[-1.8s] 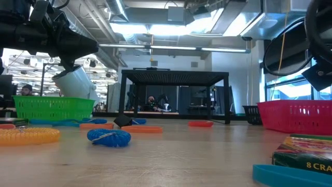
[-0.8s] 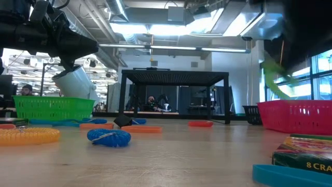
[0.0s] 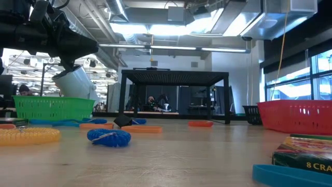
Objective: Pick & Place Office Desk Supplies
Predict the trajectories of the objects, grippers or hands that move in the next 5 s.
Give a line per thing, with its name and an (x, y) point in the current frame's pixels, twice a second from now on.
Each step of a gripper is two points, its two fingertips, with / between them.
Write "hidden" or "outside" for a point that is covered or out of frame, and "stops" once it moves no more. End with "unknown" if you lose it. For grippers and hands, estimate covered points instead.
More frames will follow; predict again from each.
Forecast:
green coil keychain: hidden (229, 4) (306, 60) (323, 95) hidden hidden hidden hidden hidden hidden hidden
robot's right gripper: outside outside (306, 62)/(307, 62) (325, 97)/(326, 97) (311, 99)/(319, 96) (312, 88)/(324, 84) (211, 12)/(222, 24) (186, 59)/(196, 66) (187, 117)/(197, 115) (188, 128)/(199, 126) (189, 127)/(190, 127)

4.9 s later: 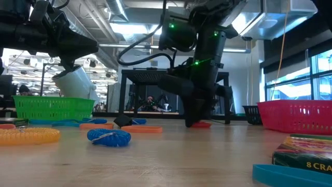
red coil keychain: (200, 125) (193, 105) (178, 52) (171, 23) (203, 19) (277, 53) (308, 82) hidden hidden hidden hidden
robot's right gripper: (189, 128)/(193, 127) (185, 116)/(186, 116) (170, 44)/(171, 44) outside outside (283, 48)/(284, 48) (305, 87)/(306, 87) (300, 92)/(304, 91) (300, 92)/(311, 90) (239, 13)/(248, 29) (285, 93)/(288, 105)

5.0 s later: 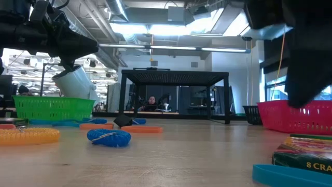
Crayola crayon box: (310, 153) (310, 153) (310, 153) (307, 153) (297, 152) (275, 140) (243, 124) (215, 115) (193, 106) (170, 96) (149, 88)
robot's left gripper: (98, 50)/(97, 45) (98, 50)/(97, 45) (98, 50)/(97, 45) (98, 50)/(97, 45) (98, 50)/(97, 45) (98, 50)/(97, 45) (98, 50)/(97, 45) (98, 50)/(97, 45) (99, 37)/(98, 30) (99, 35)/(98, 28) (90, 38)/(81, 25)
robot's right gripper: (285, 93)/(288, 105) (315, 127)/(323, 127) (317, 134)/(326, 134) (331, 156)/outside outside (284, 114)/(284, 114) (257, 101)/(257, 101) (241, 91)/(241, 91) (219, 76)/(219, 76) (184, 56)/(184, 56) (171, 56)/(171, 56)

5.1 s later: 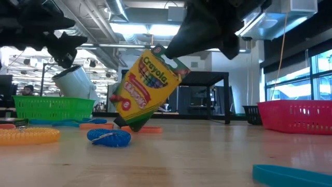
Crayola crayon box: (147, 87) (137, 84) (129, 83) (129, 81) (113, 59) (117, 60) (109, 58) (100, 57) (84, 72) (68, 88) (62, 96)
robot's left gripper: (86, 40)/(75, 26) (90, 26)/(74, 9) (118, 28)/(99, 14) (138, 33)/(127, 25) (133, 48)/(124, 42) (129, 46)/(128, 45) (131, 41)/(130, 40) (112, 48)/(111, 47) (90, 61)/(91, 61) (80, 85)/(81, 85) (76, 90)/(78, 90)
robot's right gripper: (167, 55)/(167, 55) (155, 50)/(156, 50) (154, 51)/(154, 51) (156, 48)/(156, 48) (149, 29)/(149, 29) (148, 29)/(148, 29) (153, 7)/(159, 20) outside (331, 1)/(314, 31) outside outside/(323, 34)

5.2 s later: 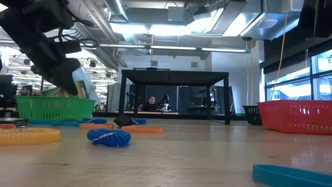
Crayola crayon box: hidden hidden hidden hidden hidden hidden hidden (213, 1) hidden (161, 1) hidden
robot's left gripper: (74, 92)/(77, 93) (82, 90)/(85, 90) (92, 81)/(93, 79) (101, 56)/(100, 51) (99, 50)/(98, 44) (100, 50)/(98, 44) (110, 21)/(107, 13) outside outside outside outside
robot's right gripper: outside/(324, 34) outside outside outside outside outside outside outside outside outside outside

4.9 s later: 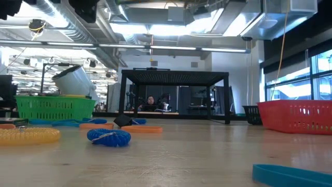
Crayola crayon box: hidden hidden hidden hidden hidden (125, 19) (98, 60) (78, 82) (75, 87) (79, 78) (76, 76)
green plastic basket: (55, 109) (55, 109) (55, 109) (55, 109) (55, 109) (55, 109) (55, 109) (55, 109) (51, 101) (45, 107) (45, 107)
robot's left gripper: outside outside outside outside outside (114, 28)/(114, 27) (88, 62)/(89, 62) (70, 84)/(71, 84) (66, 89)/(67, 90) (74, 76)/(75, 77) (66, 77)/(66, 77)

